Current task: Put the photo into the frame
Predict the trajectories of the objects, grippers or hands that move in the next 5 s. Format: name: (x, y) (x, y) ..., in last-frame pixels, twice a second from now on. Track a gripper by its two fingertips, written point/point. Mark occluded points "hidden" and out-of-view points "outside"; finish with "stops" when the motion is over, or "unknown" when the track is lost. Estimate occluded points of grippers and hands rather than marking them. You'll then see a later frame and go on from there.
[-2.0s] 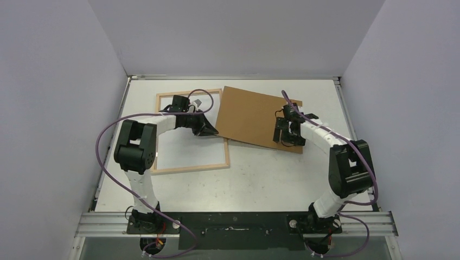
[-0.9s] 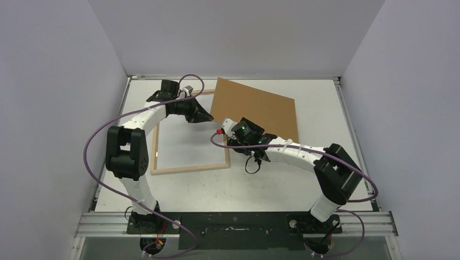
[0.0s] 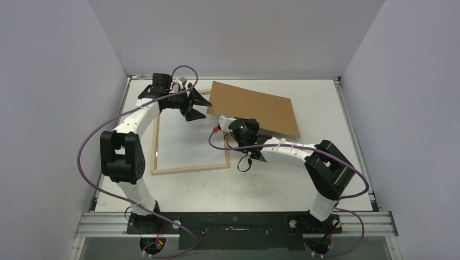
brown backing board: (252, 108) (257, 89) (259, 85) (259, 95) (258, 109) (257, 122) (256, 126) (256, 126) (258, 122) (254, 100) (245, 89)
robot's left gripper: (207, 115)/(212, 106) (180, 92)/(186, 79) (174, 102)/(183, 90) (181, 108)/(191, 97) (194, 116)/(205, 106) (203, 119)/(215, 110) (214, 116)/(225, 109) (207, 110)/(221, 105) (161, 113)/(178, 105) (144, 132)/(157, 124) (149, 129)/(157, 122)
robot's right gripper: (253, 120)/(253, 120) (260, 100)/(260, 100) (263, 80)/(263, 80) (270, 75)/(271, 75) (270, 89)/(271, 89) (261, 103)/(261, 103) (255, 103)/(257, 103) (254, 103)/(257, 103) (258, 103)/(258, 103) (262, 80)/(262, 80) (257, 71)/(257, 71)

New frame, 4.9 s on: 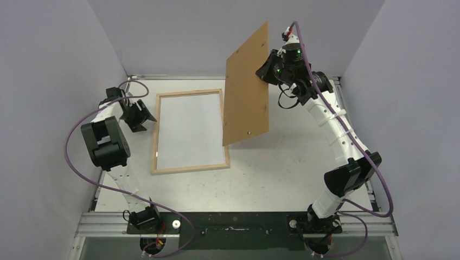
brown backing board: (246, 90) (239, 84) (235, 92) (222, 99) (218, 104) (216, 114) (213, 114) (210, 115) stops
wooden picture frame: (190, 131) (194, 130) (208, 126) (213, 126) stops
robot's left gripper: (147, 128)/(155, 121) (159, 125)/(161, 123) (172, 121)/(173, 120) (171, 119)/(176, 114) (167, 118)/(172, 112) (171, 122)/(173, 118) (174, 121)/(175, 119) (174, 124)/(175, 123) stops
robot's right gripper: (258, 72)/(258, 72) (252, 68)/(252, 68) (248, 75)/(249, 75) (238, 81)/(238, 81) (234, 85)/(234, 85) (233, 97)/(233, 97) (230, 99)/(230, 100) (226, 98)/(226, 98) (224, 101)/(224, 101) stops

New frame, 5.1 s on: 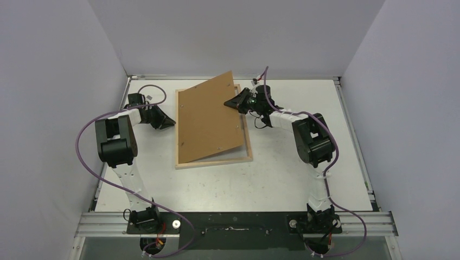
robot's right gripper: (224, 104)/(224, 104) (224, 106)/(228, 110) (224, 107)/(230, 112) (224, 113)/(232, 118) (228, 113)/(238, 117) (232, 116)/(242, 119) (232, 116)/(241, 119) (234, 116)/(245, 119) (240, 114)/(250, 116) (246, 117)/(252, 118) (246, 123)/(252, 123)

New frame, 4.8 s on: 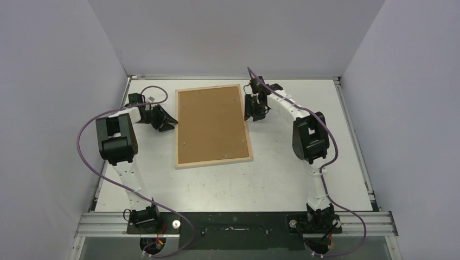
brown backing board: (213, 125) (212, 125) (211, 125) (211, 125) (211, 125) (214, 126) (224, 136) (235, 151) stops
wooden picture frame: (213, 126) (212, 126) (211, 126) (211, 126) (211, 126) (214, 127) (224, 137) (235, 152) stops
robot's left gripper: (175, 126)/(178, 123) (176, 126)/(178, 123) (175, 126)/(178, 122) (174, 126)/(177, 122) (175, 126)/(178, 122) (178, 127)/(181, 124) (190, 138)/(193, 135) (195, 149)/(201, 145) (190, 136)/(195, 132) (194, 135)/(197, 132) (194, 135)/(197, 133)
robot's right gripper: (246, 120)/(252, 120) (244, 124)/(250, 124) (242, 124)/(251, 124) (243, 113)/(254, 114) (237, 118)/(248, 119) (238, 124)/(246, 126) (250, 138)/(259, 140) (259, 139)/(272, 139) (228, 122)/(233, 123) (208, 122)/(211, 123) (200, 126)/(203, 127)

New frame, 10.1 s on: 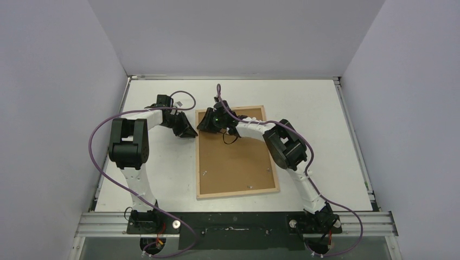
robot's left gripper: (197, 136)/(198, 135) (197, 136)/(198, 135) (194, 136)/(197, 133) (194, 144)/(199, 141) (197, 157)/(202, 155) (197, 164)/(199, 163) stops
robot's right gripper: (197, 128)/(200, 129) (196, 127)/(199, 128) (208, 115)/(212, 116) (226, 125)/(232, 125) (218, 147)/(225, 146) (215, 159)/(221, 160) (209, 163)/(215, 166) (201, 171)/(205, 172) (200, 170)/(204, 171) (197, 169)/(201, 170) (195, 169)/(200, 170)

